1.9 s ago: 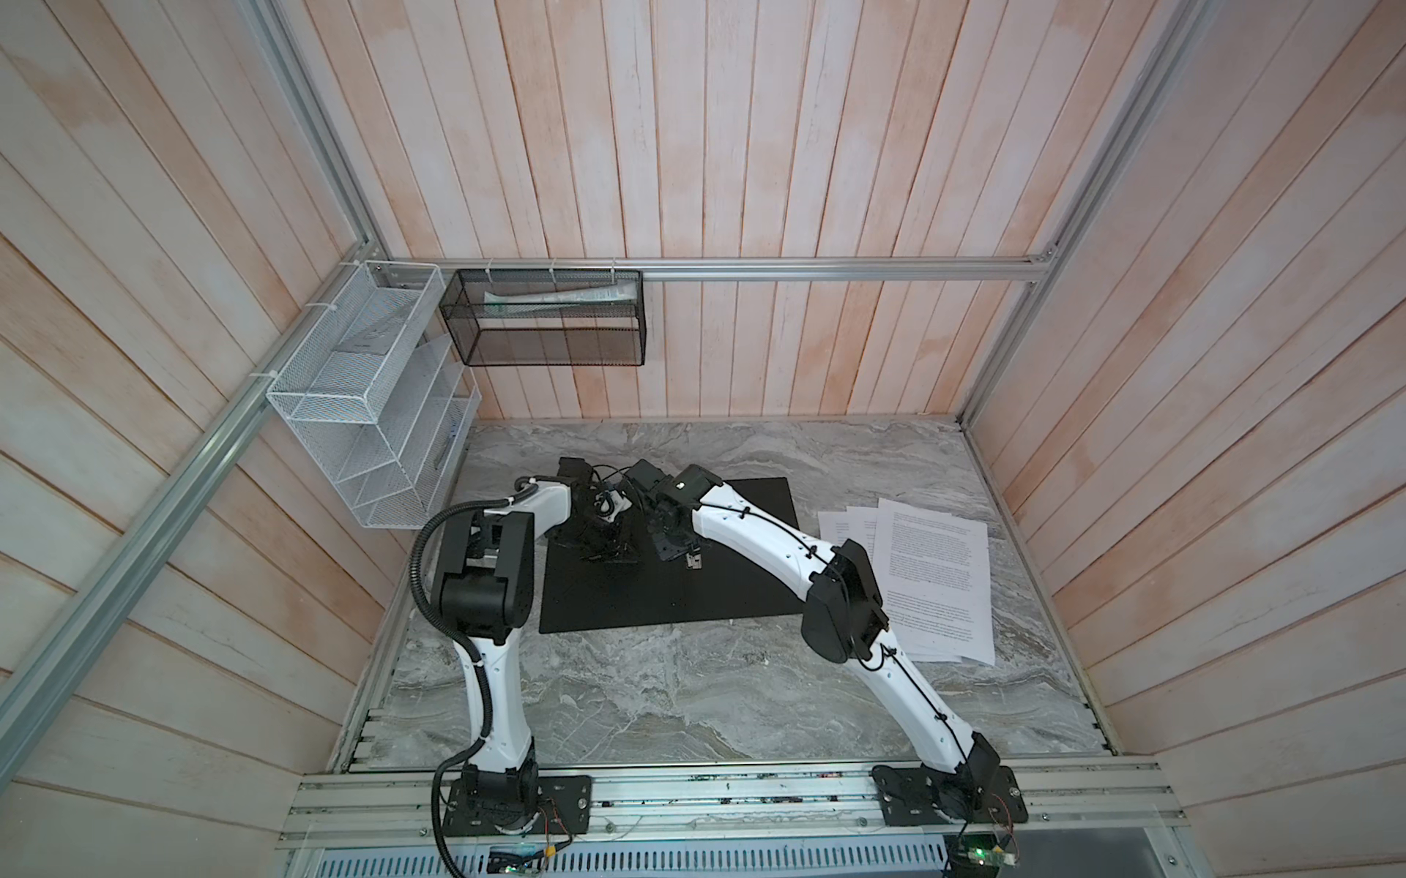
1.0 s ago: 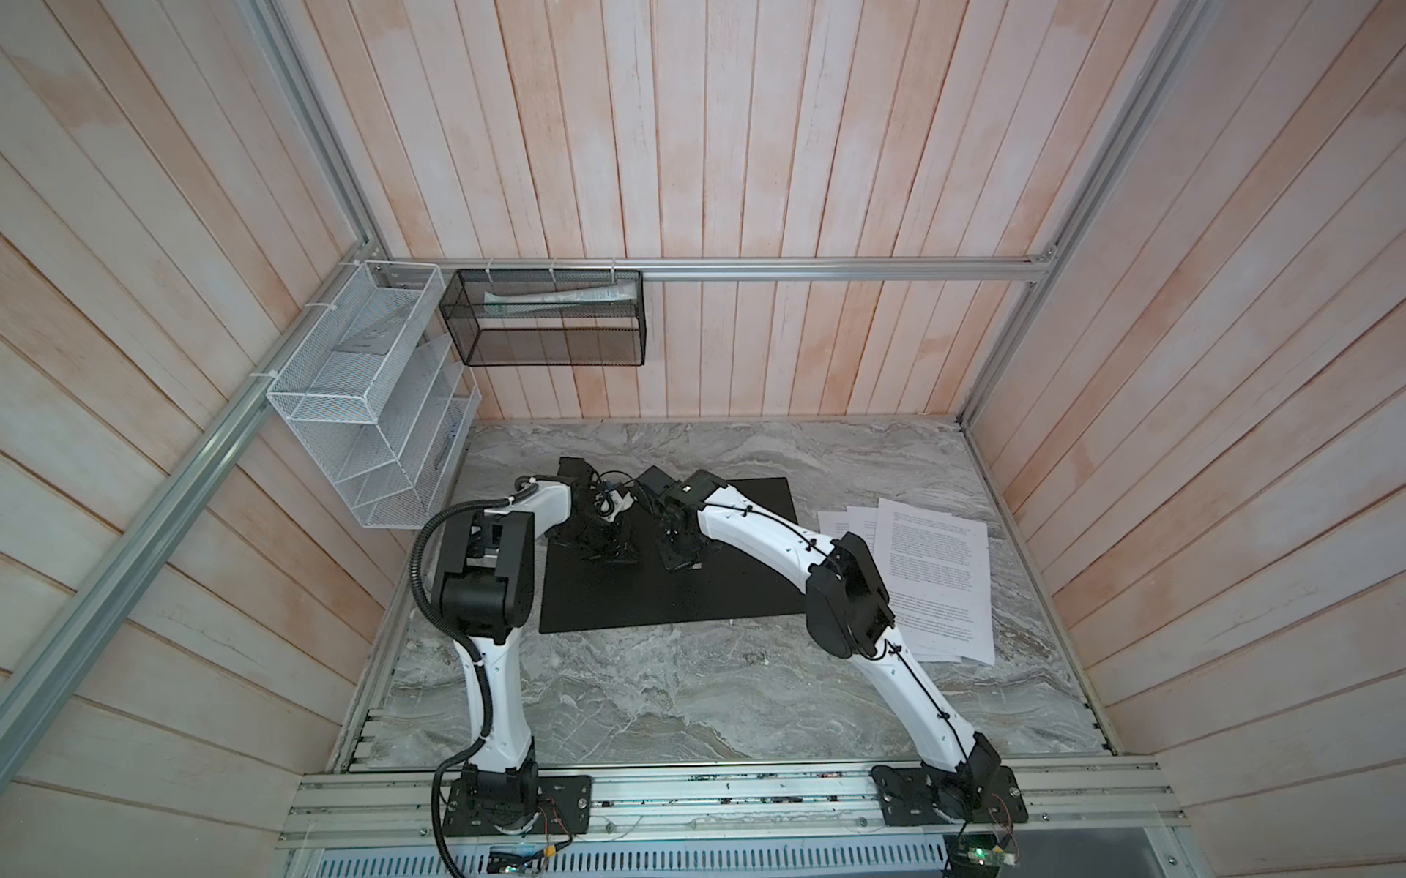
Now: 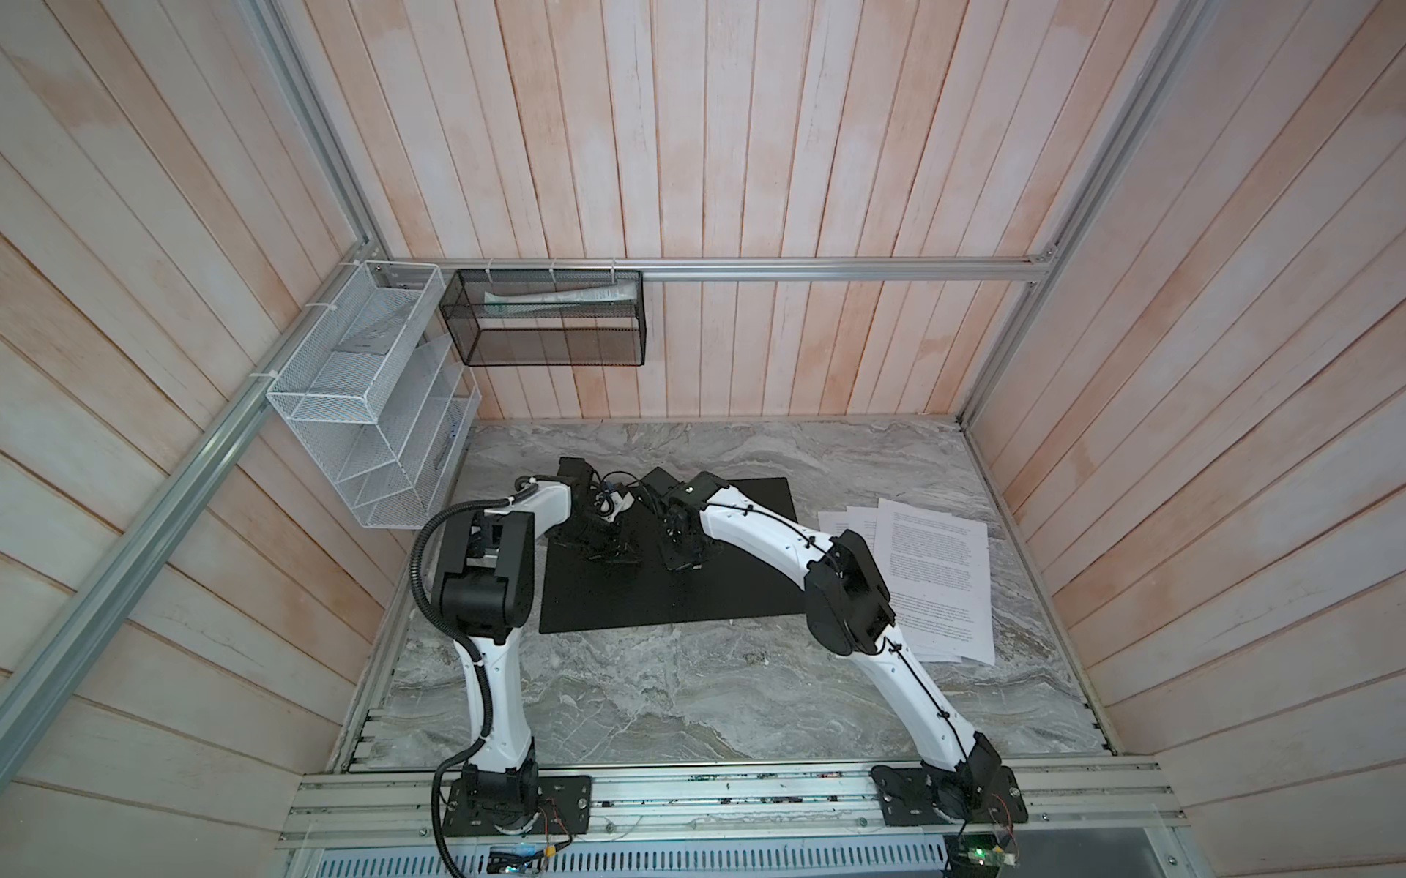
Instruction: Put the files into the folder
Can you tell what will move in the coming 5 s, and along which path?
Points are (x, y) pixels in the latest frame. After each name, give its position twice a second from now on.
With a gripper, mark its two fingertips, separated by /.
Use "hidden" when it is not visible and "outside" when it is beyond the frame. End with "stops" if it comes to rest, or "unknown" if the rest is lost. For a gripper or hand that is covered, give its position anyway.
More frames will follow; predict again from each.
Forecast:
robot's left gripper: (636, 559)/(641, 558) (636, 559)/(641, 558) (636, 559)/(641, 558) (636, 559)/(641, 557) (636, 559)/(641, 557) (632, 553)/(640, 551) (667, 561)/(682, 568) (676, 525)/(697, 535) (676, 481)/(692, 487) (665, 557)/(675, 567) (676, 532)/(682, 536)
robot's right gripper: (685, 563)/(688, 562) (687, 565)/(688, 565) (689, 565)/(690, 564) (690, 557)/(691, 557) (682, 538)/(686, 536) (676, 477)/(687, 473) (777, 463)/(787, 463) (792, 495)/(802, 495) (808, 508)/(818, 510) stops

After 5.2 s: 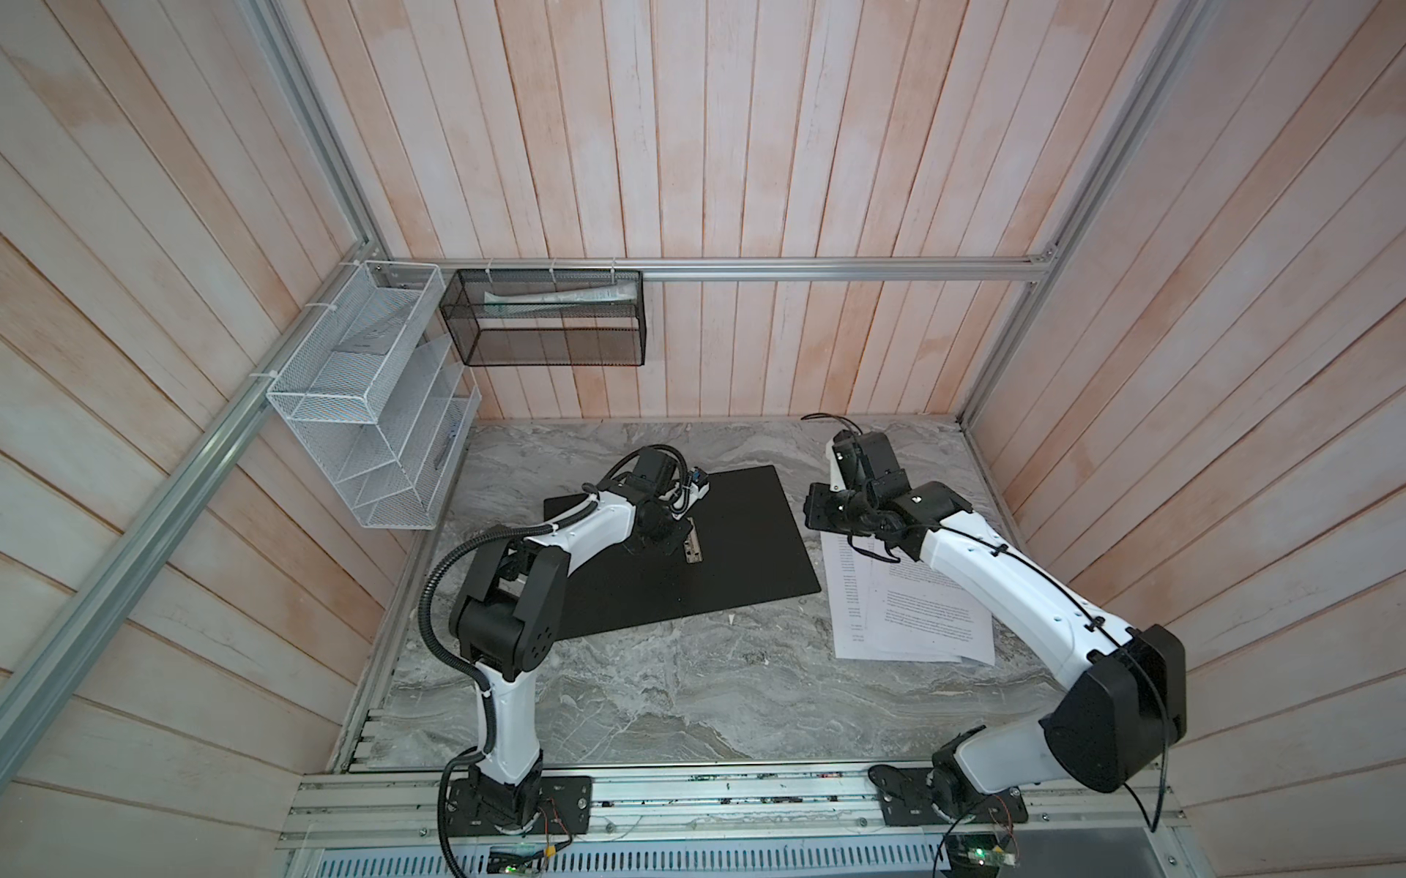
robot's left gripper: (677, 529)/(684, 536) (668, 509)/(680, 516) (665, 497)/(678, 503) (660, 467)/(689, 480) (732, 528)/(755, 539) (716, 540)/(740, 551) (693, 533)/(718, 540) (693, 531)/(718, 539) (691, 526)/(717, 535) stops
robot's right gripper: (806, 506)/(814, 508) (805, 509)/(813, 510) (804, 515)/(814, 516) (862, 524)/(882, 533) (907, 562)/(929, 578) (853, 597)/(878, 606) (861, 625)/(885, 630) (871, 625)/(883, 628) (868, 627)/(883, 629) (873, 625)/(879, 626) (878, 609)/(879, 609)

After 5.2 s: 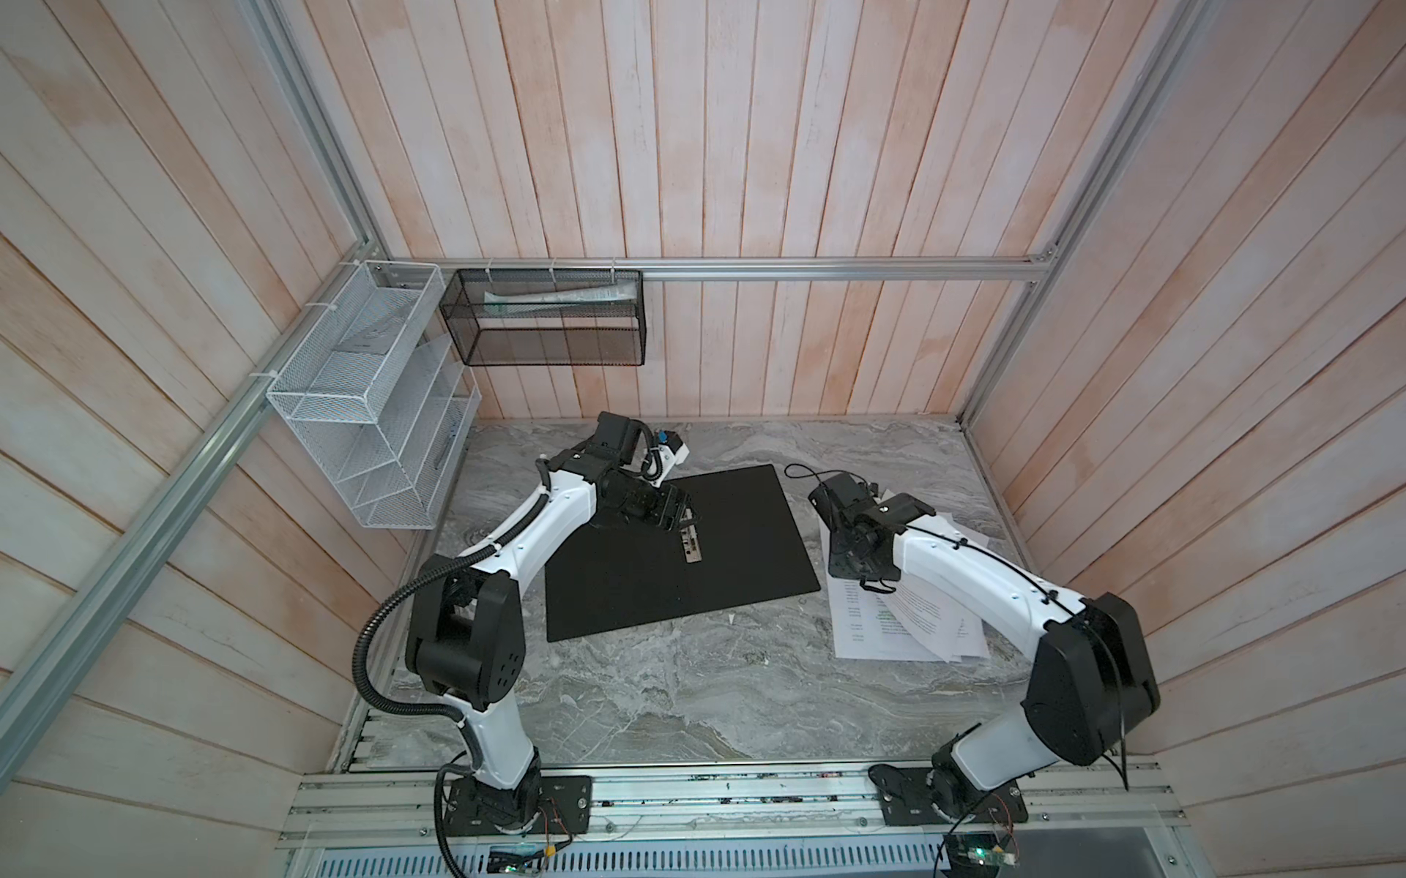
robot's left gripper: (672, 510)/(699, 518) (637, 476)/(665, 480) (743, 502)/(772, 518) (789, 512)/(819, 528) (761, 530)/(791, 546) (744, 529)/(774, 543) (735, 531)/(764, 543) stops
robot's right gripper: (863, 563)/(863, 563) (784, 526)/(797, 525) (900, 561)/(923, 574) (933, 596)/(953, 617) (915, 619)/(936, 640) (905, 631)/(924, 648) (914, 637)/(922, 644) (916, 619)/(931, 632) (903, 607)/(925, 625) (903, 617)/(926, 635) (917, 629)/(925, 635)

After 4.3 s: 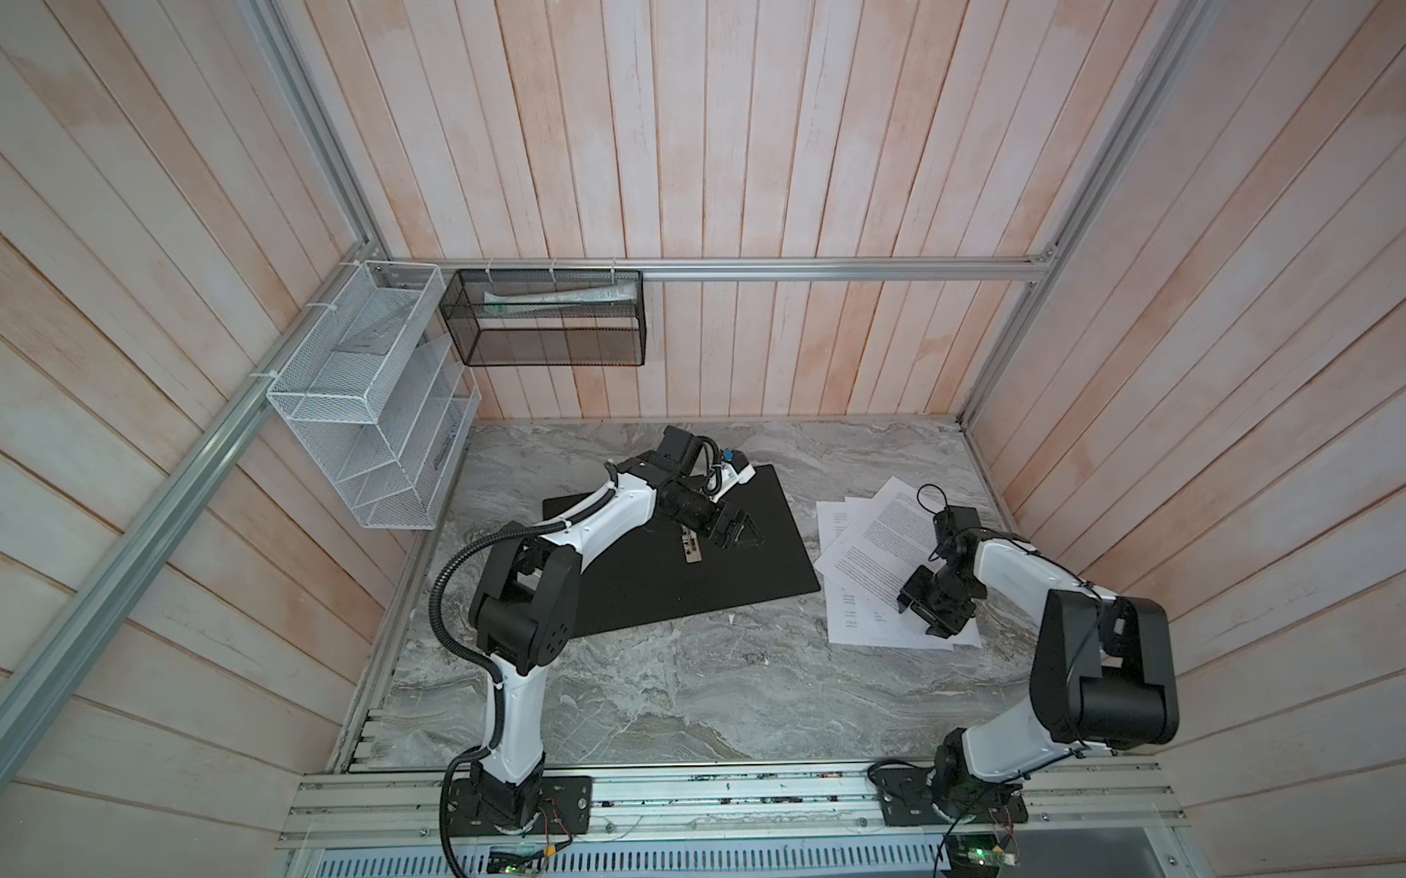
robot's left gripper: (735, 527)/(762, 541) (732, 525)/(760, 539) (730, 523)/(758, 537) (735, 511)/(763, 525) (805, 497)/(838, 504) (807, 521)/(844, 517) (807, 532)/(844, 526) (818, 544)/(854, 536) (821, 557)/(855, 549) (810, 549)/(848, 546) (810, 529)/(850, 529)
robot's right gripper: (904, 612)/(927, 630) (912, 625)/(926, 636) (925, 635)/(925, 635) (922, 598)/(934, 607) (953, 573)/(972, 591) (972, 574)/(992, 597) (949, 575)/(967, 598) (933, 569)/(949, 592) (913, 579)/(931, 600) (947, 565)/(970, 587) (936, 567)/(958, 588)

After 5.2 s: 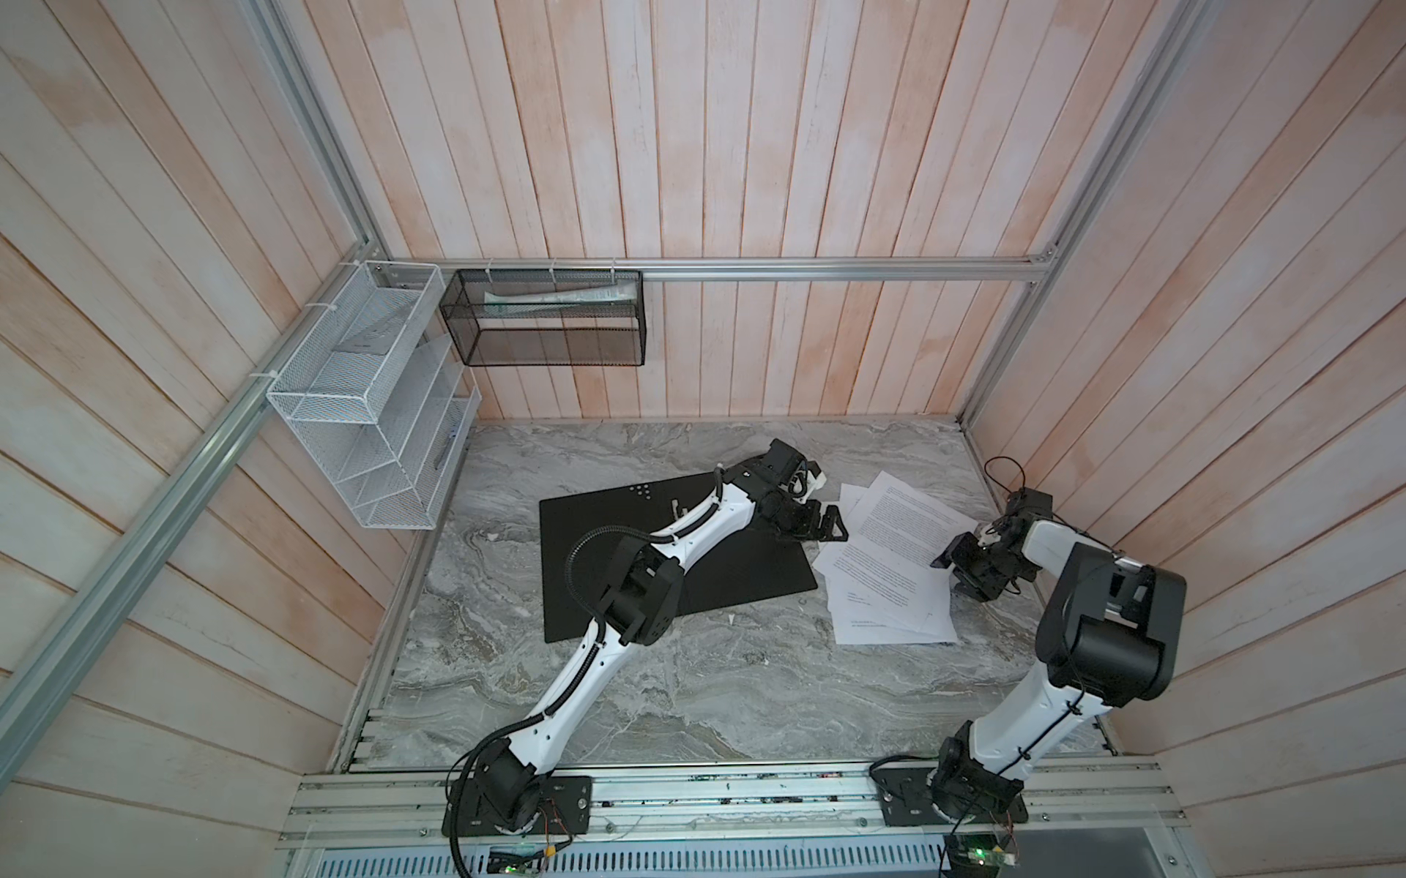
stack of white printed sheets: (892, 560) (883, 558) (881, 562) (877, 560) (871, 560) (869, 561) (865, 561) (862, 560) (880, 541) (896, 511) (847, 477)
robot's left gripper: (807, 536)/(846, 536) (817, 543)/(853, 539) (825, 552)/(858, 544) (821, 548)/(855, 541) (819, 548)/(853, 541) (813, 561)/(847, 552) (810, 583)/(841, 571) (813, 594)/(840, 580) (796, 566)/(827, 564) (705, 491)/(735, 489) (657, 519)/(692, 511)
robot's right gripper: (933, 566)/(954, 587) (912, 559)/(931, 580) (894, 566)/(908, 585) (913, 560)/(919, 567) (905, 562)/(911, 570) (902, 565)/(910, 575) (896, 559)/(902, 569) (894, 561)/(895, 562) (909, 534)/(910, 534) (918, 485)/(918, 485) (847, 439)/(847, 439)

